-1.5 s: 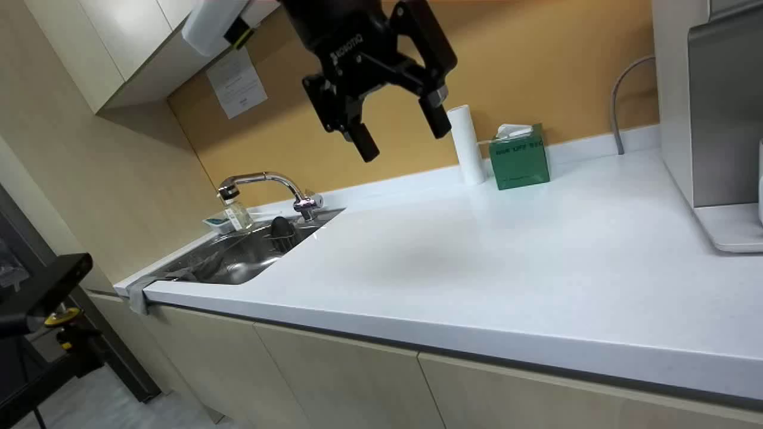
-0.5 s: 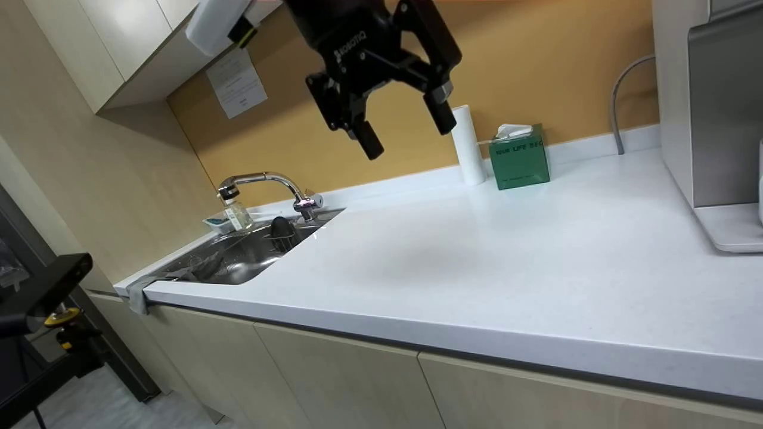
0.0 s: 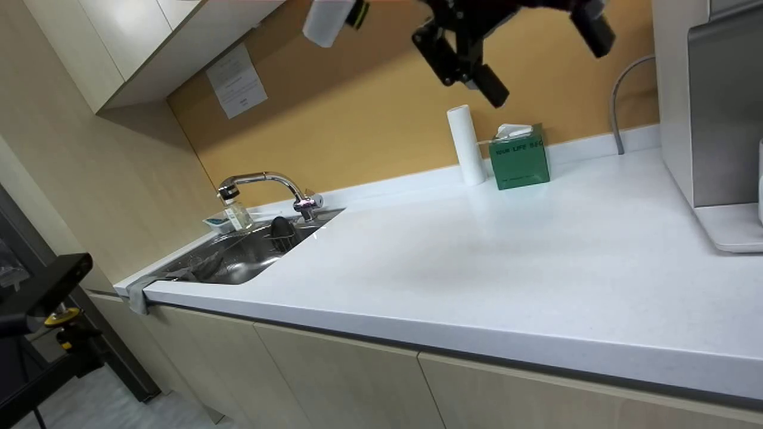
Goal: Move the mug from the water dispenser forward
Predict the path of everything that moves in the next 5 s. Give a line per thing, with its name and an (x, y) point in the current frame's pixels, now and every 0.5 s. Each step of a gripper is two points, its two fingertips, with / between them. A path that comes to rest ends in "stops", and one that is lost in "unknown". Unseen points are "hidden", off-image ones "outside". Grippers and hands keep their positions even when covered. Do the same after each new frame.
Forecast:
gripper: (601, 51)/(505, 101) (694, 78)/(586, 100) (698, 87)/(592, 104) outside/(643, 101) outside/(671, 106) outside/(678, 102) outside/(690, 106) outside/(701, 130) outside/(725, 141) outside/(717, 164) outside/(726, 171)

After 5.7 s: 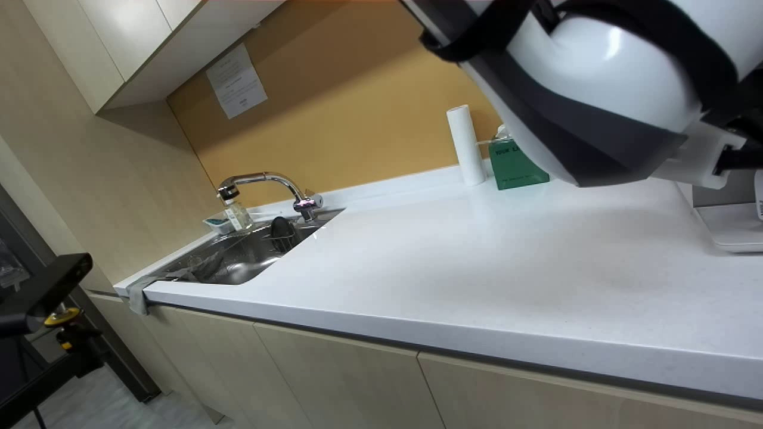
white mug: (761, 191) (758, 191) (754, 191) (752, 191) (746, 219) (740, 245) (737, 261) (736, 271) (736, 279) stops
gripper: outside/(759, 164) outside (748, 175)/(729, 173) (750, 151)/(728, 150) (723, 205)/(702, 200) (703, 220)/(683, 214) (693, 243)/(673, 237) (691, 259)/(672, 253) (692, 261)/(672, 255) (701, 262)/(652, 245) (735, 267)/(638, 223)

